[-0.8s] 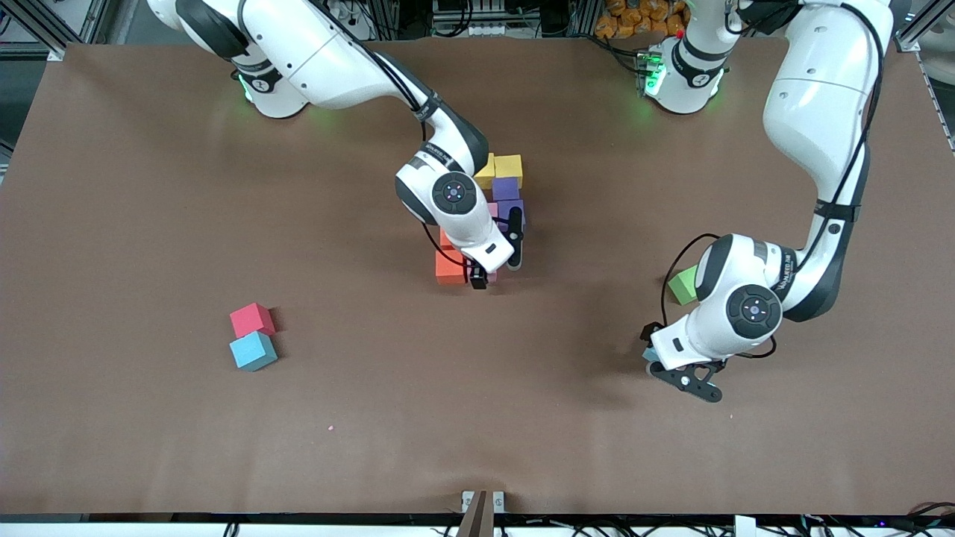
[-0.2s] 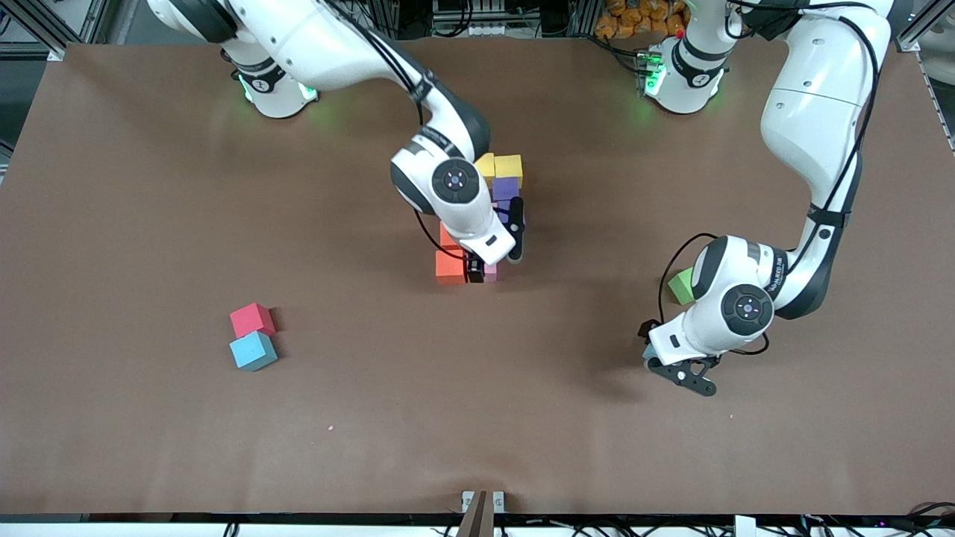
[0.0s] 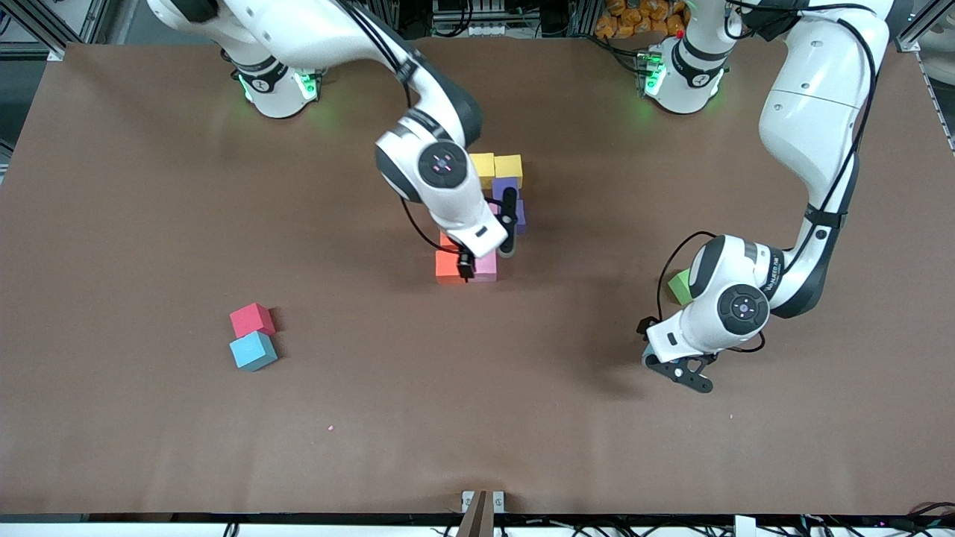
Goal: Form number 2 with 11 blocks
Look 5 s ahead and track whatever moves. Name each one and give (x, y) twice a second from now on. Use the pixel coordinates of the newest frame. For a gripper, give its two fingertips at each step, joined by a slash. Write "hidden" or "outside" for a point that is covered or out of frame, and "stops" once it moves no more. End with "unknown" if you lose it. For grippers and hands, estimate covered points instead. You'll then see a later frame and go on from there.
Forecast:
teal block: hidden hidden hidden (552, 307) (524, 288) (516, 271) (511, 263) stops
robot's left gripper: (647, 338)/(686, 355) (647, 338)/(670, 349) (595, 321)/(616, 336) (548, 293)/(563, 313) (531, 273)/(539, 295) (520, 256)/(526, 278) (518, 249)/(522, 270) (517, 250)/(521, 271) (515, 253)/(518, 274) stops
robot's right gripper: (470, 269)/(473, 229) (344, 277)/(366, 234) (201, 234)/(250, 200) (98, 201)/(160, 188) (62, 197)/(127, 190) (5, 187)/(71, 186) (18, 197)/(82, 196) (35, 202)/(99, 199) (45, 204)/(108, 200) (36, 207)/(98, 204) (30, 208)/(92, 207)

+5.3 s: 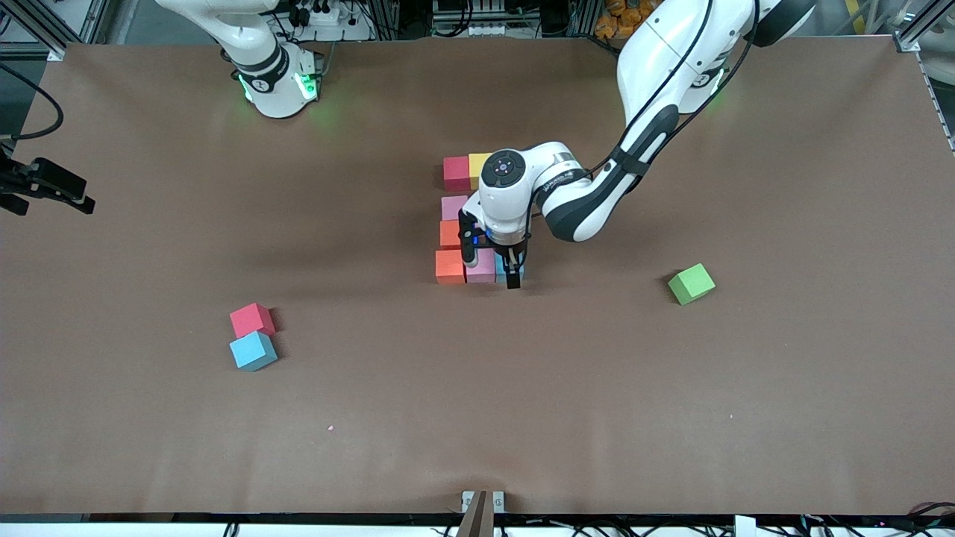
robot's left gripper: (507, 249)/(512, 283) (501, 246)/(511, 281) (527, 251)/(550, 287) (595, 272)/(633, 305) (658, 292)/(707, 318) (701, 291)/(755, 314) (742, 287)/(804, 303) (748, 268)/(809, 281) (771, 247)/(833, 246) (769, 232)/(830, 229) (772, 203)/(836, 203)
robot's right gripper: (30, 210)/(91, 208) (29, 211)/(89, 209) (8, 210)/(70, 206) (4, 207)/(66, 204) (6, 208)/(67, 204) (5, 208)/(66, 205) (9, 212)/(70, 208) (14, 214)/(74, 211) (16, 217)/(76, 213) (20, 220)/(80, 216) (43, 224)/(103, 218)

